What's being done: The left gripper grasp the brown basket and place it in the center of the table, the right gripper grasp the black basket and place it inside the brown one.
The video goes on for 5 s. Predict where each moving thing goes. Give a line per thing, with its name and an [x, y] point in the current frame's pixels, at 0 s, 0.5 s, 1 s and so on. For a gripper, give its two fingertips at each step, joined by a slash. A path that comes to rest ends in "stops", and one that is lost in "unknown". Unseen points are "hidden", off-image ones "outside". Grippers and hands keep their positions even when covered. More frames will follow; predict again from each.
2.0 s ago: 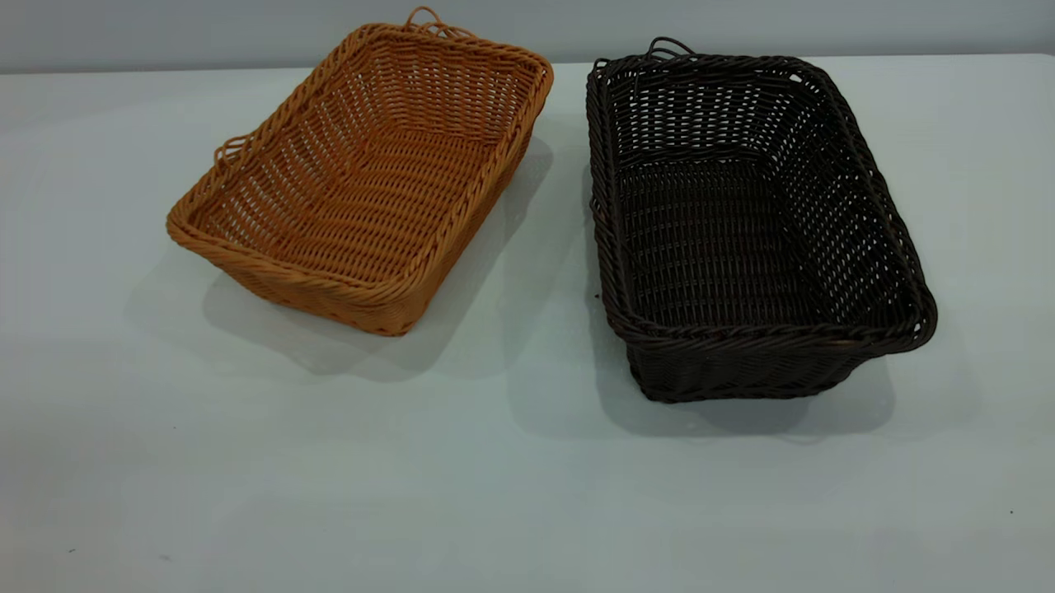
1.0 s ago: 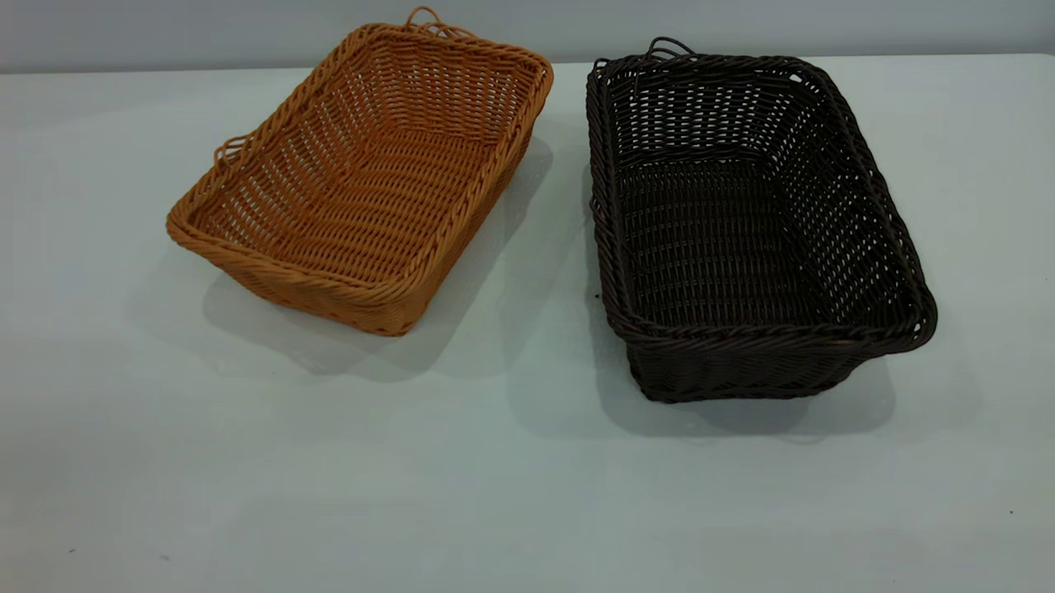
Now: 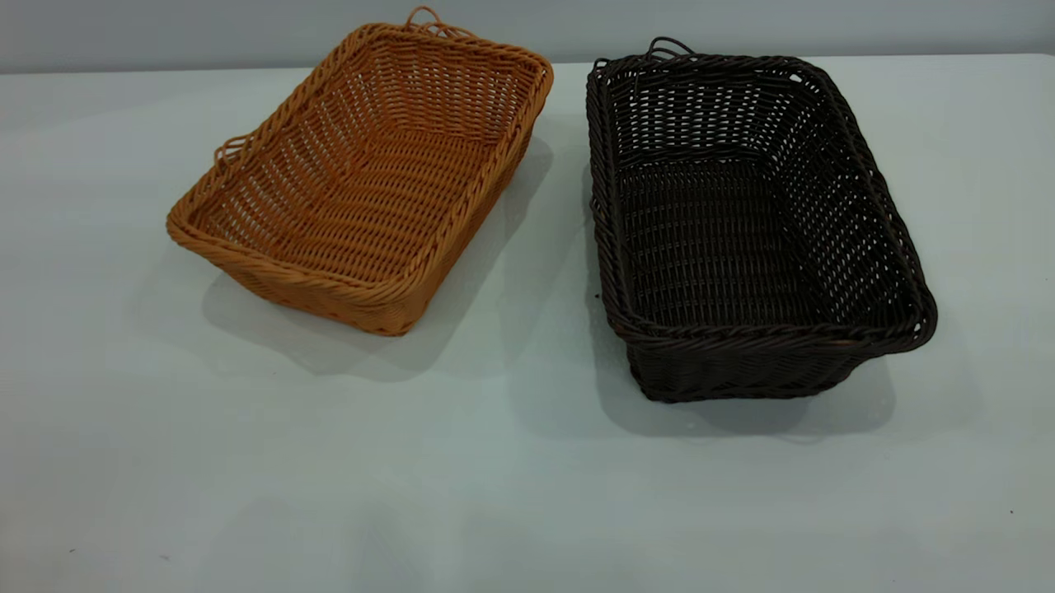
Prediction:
brown wicker basket: [366, 180] [366, 180] [366, 180] [366, 180] [372, 165] [379, 113] [368, 74] [356, 98] [401, 153] [527, 246] [563, 276]
black wicker basket: [750, 227] [750, 227] [750, 227] [750, 227] [750, 227] [750, 227] [775, 198] [839, 126] [919, 45] [955, 21] [925, 33]
robot's left gripper: outside outside outside [236, 104]/[287, 114] [290, 148]/[307, 153] [287, 17]/[295, 19] outside outside [337, 36]/[343, 41] [529, 157]/[529, 164] [559, 154]/[560, 178]
robot's right gripper: outside outside outside outside outside [837, 223]/[914, 297] [751, 335]/[811, 410] [807, 315]/[817, 327] outside outside outside

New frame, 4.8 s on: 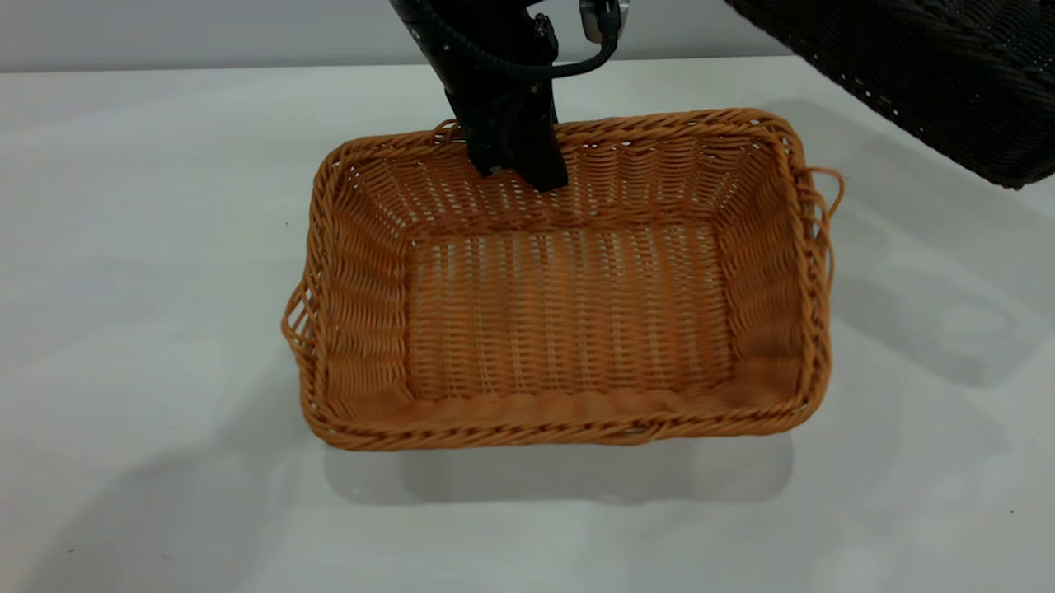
black wicker basket: [940, 28] [904, 41] [776, 76] [592, 147] [576, 197] [575, 211] stops
robot's left gripper: [559, 167]/[559, 176] [561, 103]/[567, 149] [295, 6]/[341, 17] [203, 27]/[252, 30] [203, 30]/[251, 34] [200, 18]/[246, 24] outside outside outside outside outside
robot's right gripper: outside outside [1005, 94]/[1012, 103] [803, 112]/[813, 117] [776, 178]/[787, 182] [744, 107]/[806, 124] outside outside outside outside outside

